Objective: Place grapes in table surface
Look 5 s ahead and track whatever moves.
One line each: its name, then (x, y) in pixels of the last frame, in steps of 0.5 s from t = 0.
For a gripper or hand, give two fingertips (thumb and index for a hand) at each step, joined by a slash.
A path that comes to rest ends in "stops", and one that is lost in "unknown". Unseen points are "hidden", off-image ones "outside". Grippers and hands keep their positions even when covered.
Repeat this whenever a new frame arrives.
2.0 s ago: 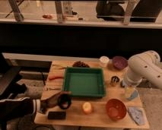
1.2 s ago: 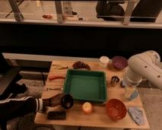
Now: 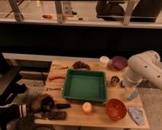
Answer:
black cup: (48, 104) (44, 103) hidden hidden hidden hidden hidden hidden hidden hidden hidden
human hand: (43, 108)/(52, 97) (39, 107)/(50, 95) outside outside outside outside outside outside outside outside outside
robot's right gripper: (127, 95)/(122, 77) (127, 95)/(122, 77) (127, 95)/(122, 77) (127, 95)/(122, 77) (127, 95)/(122, 77) (127, 95)/(122, 77) (127, 95)/(122, 77) (127, 95)/(122, 77) (127, 95)/(122, 77) (126, 95)/(122, 77) (119, 93)/(114, 75)

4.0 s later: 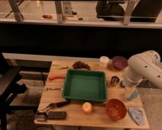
robot's right gripper: (127, 95)/(122, 77) (126, 95)/(122, 77) (119, 93)/(114, 75) (113, 91)/(108, 73) (110, 89)/(105, 71) (107, 87)/(102, 70) (104, 86)/(99, 69) (101, 84)/(97, 67) (99, 83)/(95, 66) (98, 81)/(94, 65) (96, 80)/(93, 65)

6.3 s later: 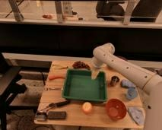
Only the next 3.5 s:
robot's right gripper: (93, 78)/(90, 63) (92, 77)/(89, 63) (85, 75)/(82, 61) (85, 70)/(81, 57) (86, 66)/(82, 53) stops

